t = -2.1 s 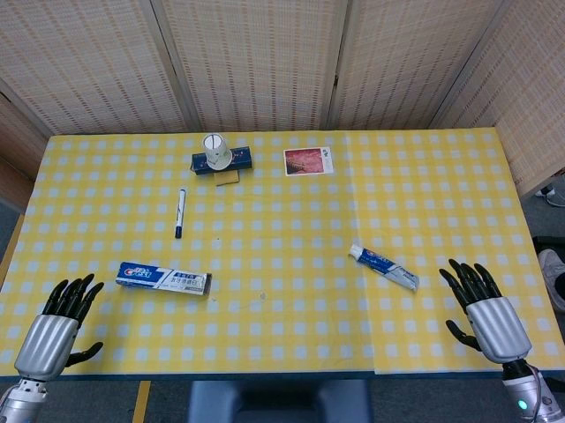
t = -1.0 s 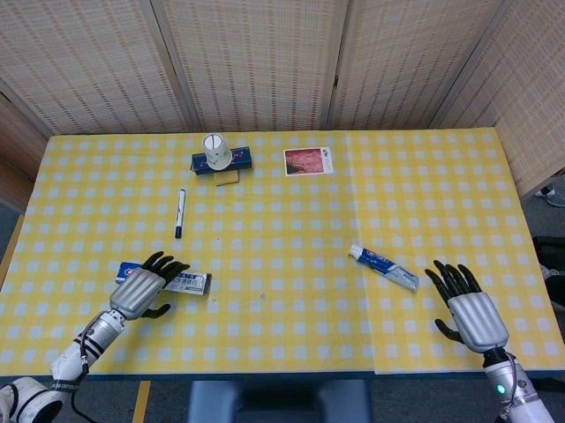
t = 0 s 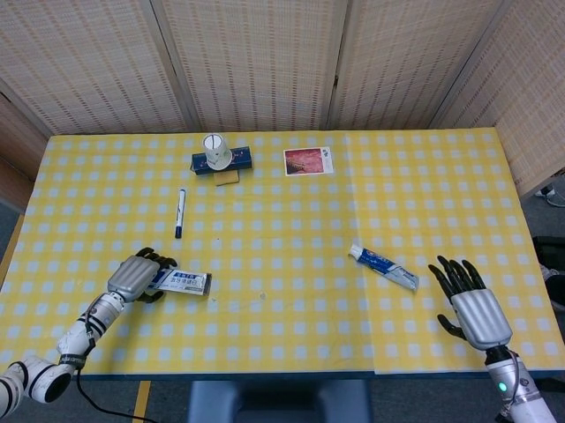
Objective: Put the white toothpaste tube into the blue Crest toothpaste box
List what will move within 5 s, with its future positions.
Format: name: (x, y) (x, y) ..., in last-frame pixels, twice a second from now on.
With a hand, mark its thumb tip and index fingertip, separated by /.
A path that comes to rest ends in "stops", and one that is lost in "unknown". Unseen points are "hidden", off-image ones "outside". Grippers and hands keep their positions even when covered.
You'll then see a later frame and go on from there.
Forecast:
blue Crest toothpaste box: (163, 278) (162, 278) (161, 278) (156, 286) (153, 290) (148, 288) (144, 286) (141, 285) (138, 285) (140, 288) (148, 293)
white and blue toothpaste tube: (384, 267) (384, 267) (384, 267) (384, 267) (384, 267) (384, 267) (382, 266) (380, 268) (370, 271) (356, 268) (341, 264)
left robot hand: (162, 293)/(176, 264) (162, 292)/(173, 263) (161, 292)/(169, 263) (156, 298)/(164, 270) (155, 302)/(162, 274) (150, 301)/(156, 273) (146, 298)/(152, 270) (144, 297)/(149, 268) (139, 298)/(145, 268) (141, 302)/(146, 272) (148, 306)/(153, 276)
right robot hand: (438, 315)/(429, 265) (437, 316)/(427, 266) (435, 319)/(425, 268) (416, 298)/(407, 259) (394, 277)/(388, 250) (383, 272)/(380, 247) (376, 271)/(373, 247) (369, 273)/(367, 250) (359, 275)/(357, 254) (348, 272)/(348, 250) (338, 266)/(341, 241)

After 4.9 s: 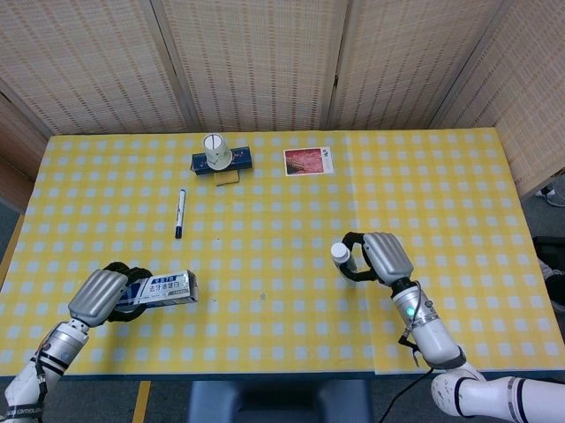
blue Crest toothpaste box: (145, 293) (163, 295) (194, 315) (213, 323) (215, 325) (222, 325) (227, 323) (224, 319) (221, 311) stops
white and blue toothpaste tube: (346, 264) (323, 263) (292, 269) (272, 281) (275, 279) (271, 281) (271, 282) (278, 280) (285, 279) (270, 285) (247, 297)
left robot hand: (145, 306)/(150, 276) (163, 308)/(166, 277) (191, 330)/(199, 293) (209, 337)/(218, 300) (212, 340)/(223, 302) (219, 338)/(231, 301) (223, 335)/(235, 299) (220, 331)/(232, 295) (215, 324)/(227, 288) stops
right robot hand: (341, 266)/(344, 241) (325, 267)/(328, 238) (295, 271)/(296, 247) (275, 283)/(272, 256) (277, 279)/(274, 253) (273, 285)/(268, 256) (270, 285)/(267, 256) (279, 283)/(272, 259) (286, 287)/(278, 266) (277, 291)/(267, 265) (268, 299)/(250, 248)

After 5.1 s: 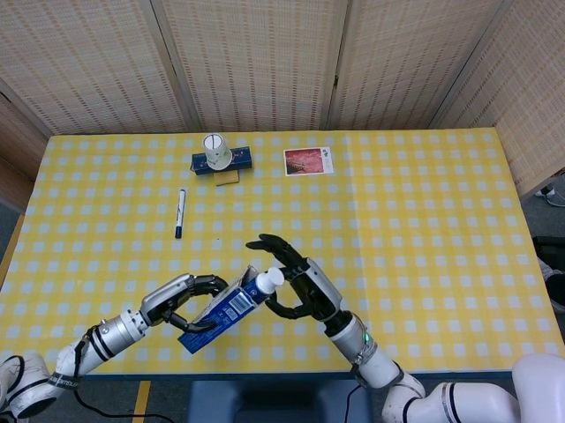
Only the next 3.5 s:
blue Crest toothpaste box: (221, 311) (216, 308) (215, 305) (207, 301) (200, 297) (203, 302) stops
white and blue toothpaste tube: (242, 300) (221, 302) hidden hidden hidden hidden hidden hidden
left robot hand: (215, 324)/(226, 286) (210, 322)/(220, 283) (209, 318)/(217, 281) (202, 313)/(210, 281) (199, 309)/(206, 281) (200, 315)/(209, 284) (197, 320)/(213, 269) (124, 314)/(124, 259)
right robot hand: (267, 300)/(246, 245) (283, 300)/(257, 267) (304, 308)/(279, 269) (336, 303)/(319, 258) (361, 307)/(347, 262) (364, 308)/(349, 263) (368, 307)/(355, 260) (411, 299)/(400, 251)

